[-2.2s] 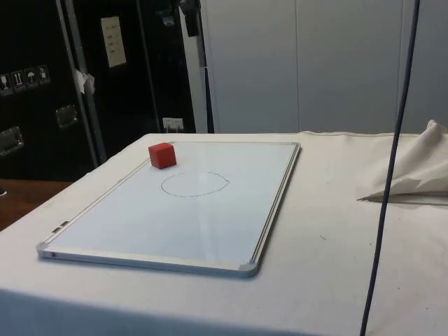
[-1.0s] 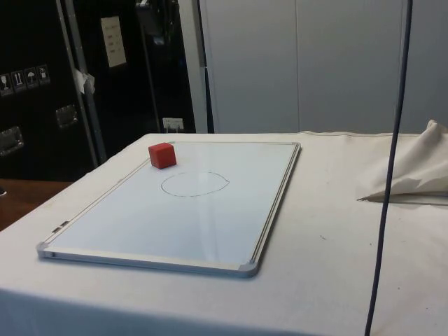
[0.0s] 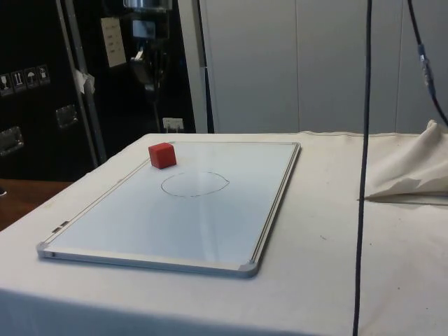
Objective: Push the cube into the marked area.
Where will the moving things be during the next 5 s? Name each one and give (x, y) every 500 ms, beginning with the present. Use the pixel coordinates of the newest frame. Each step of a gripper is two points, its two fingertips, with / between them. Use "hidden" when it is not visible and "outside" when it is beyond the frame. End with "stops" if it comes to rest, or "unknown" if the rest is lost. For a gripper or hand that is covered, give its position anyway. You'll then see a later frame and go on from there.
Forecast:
black robot gripper: (151, 99)/(153, 98) (148, 110)/(150, 109) (149, 119)/(151, 117) (151, 126)/(153, 125) (152, 133)/(155, 133) (154, 141)/(157, 140) (154, 142)/(156, 142) (149, 134)/(152, 134) (154, 139)/(157, 139) (160, 145)/(164, 144) (157, 147)/(160, 146)

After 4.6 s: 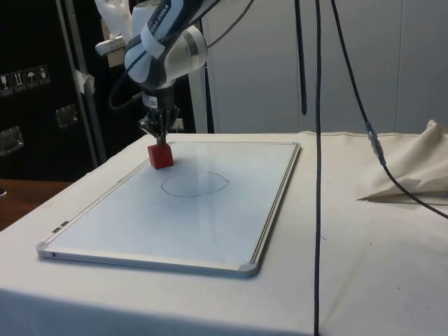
red cube: (160, 156) (160, 158) (159, 160) (160, 163) (161, 165) (156, 169) (157, 172) (171, 173) (179, 172) (184, 172) (188, 172)
black robot gripper: (160, 145)/(164, 144) (156, 147)/(160, 146) (153, 150)/(156, 149) (156, 152)/(159, 151) (160, 153)/(163, 152) (149, 157)/(152, 156) (142, 163)/(145, 162) (153, 169)/(156, 168) (165, 168)/(168, 166) (176, 162)/(179, 160) (179, 153)/(182, 152)

